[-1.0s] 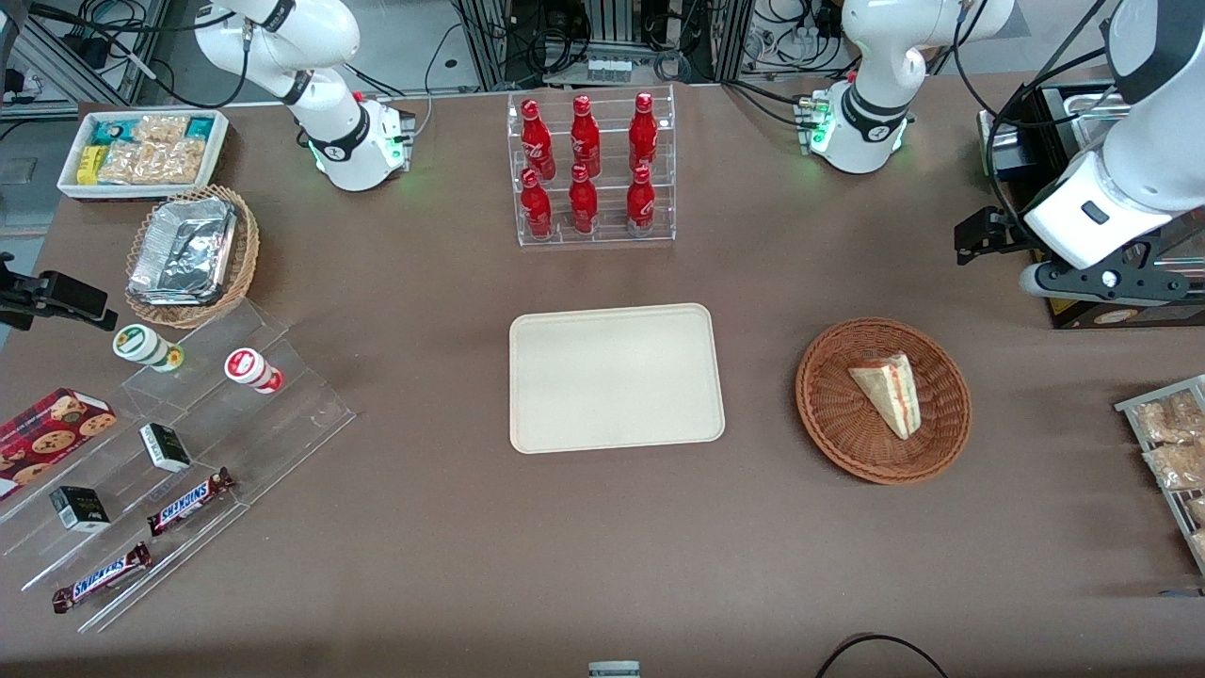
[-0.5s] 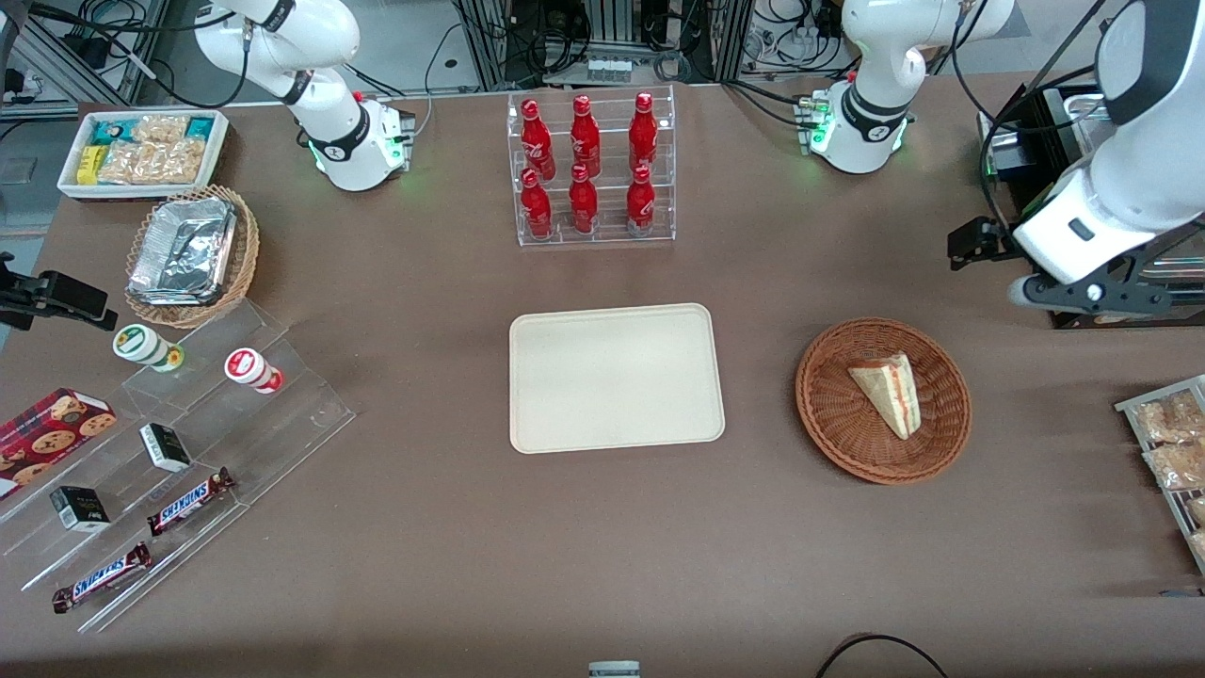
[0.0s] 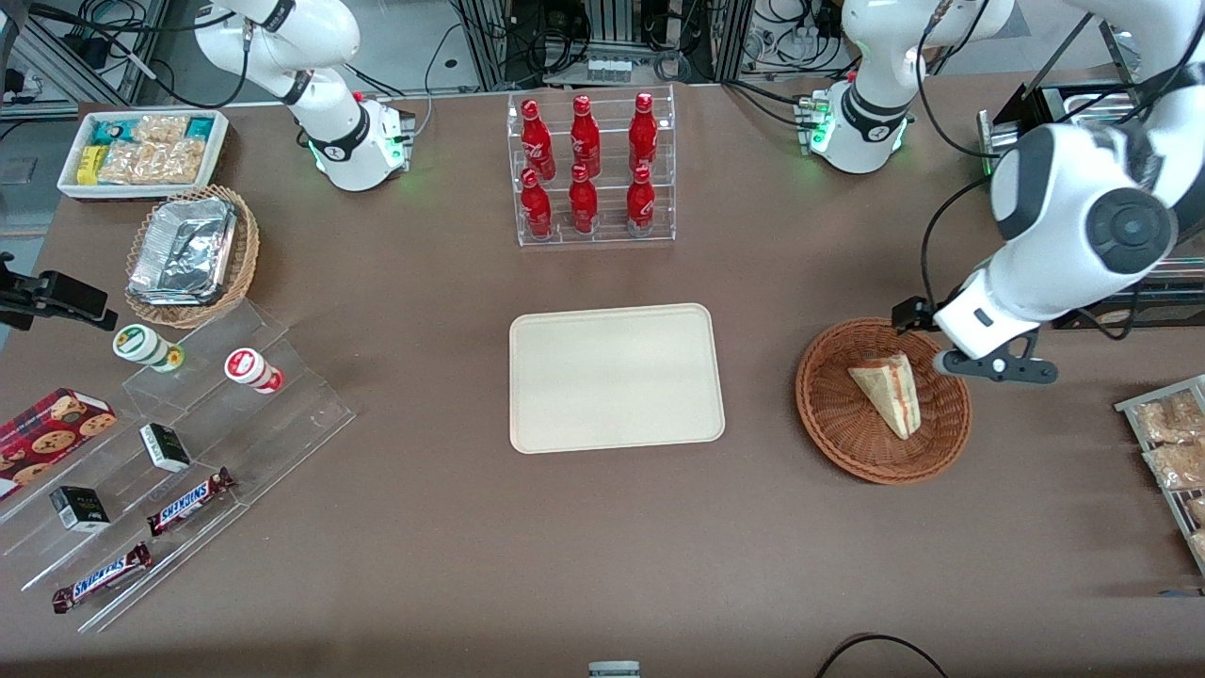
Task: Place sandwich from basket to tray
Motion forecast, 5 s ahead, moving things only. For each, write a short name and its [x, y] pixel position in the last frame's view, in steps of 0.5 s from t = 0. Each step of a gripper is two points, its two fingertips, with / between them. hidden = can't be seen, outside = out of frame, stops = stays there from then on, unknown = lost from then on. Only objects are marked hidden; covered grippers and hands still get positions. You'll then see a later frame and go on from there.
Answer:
triangular sandwich: [889, 392] [889, 392] [889, 392] [889, 392] [889, 392] [889, 392] [879, 392] [807, 398] [722, 397] [658, 385] [623, 376]
gripper: [903, 330]/[966, 337] [879, 357]/[935, 359] [883, 382]/[928, 357] [884, 386]/[923, 358] [875, 391]/[913, 363] [881, 383]/[898, 371] [890, 376]/[898, 371] [801, 381]/[810, 378] [709, 372]/[718, 371] [644, 362]/[652, 360] [615, 358]/[623, 356]

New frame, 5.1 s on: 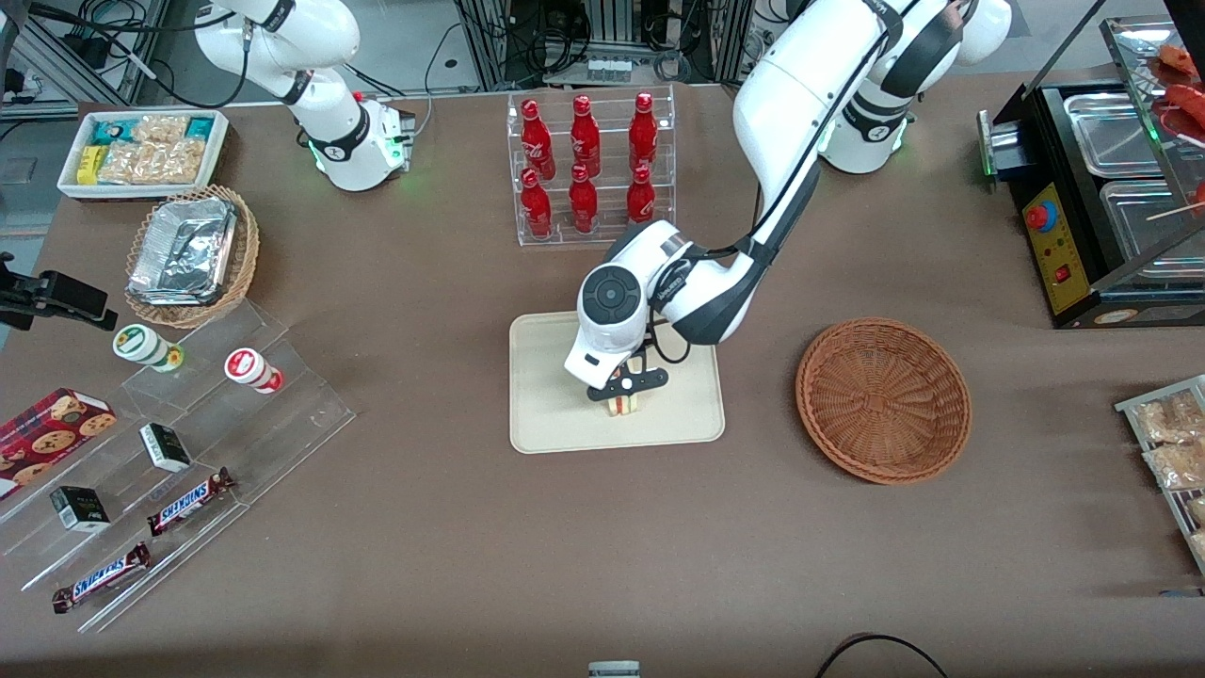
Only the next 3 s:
gripper: [613, 357]/[621, 355] [604, 361]/[629, 354] [588, 362]/[641, 348] [631, 369]/[690, 359] [790, 386]/[856, 387] [823, 370]/[891, 374] [911, 348]/[984, 354]

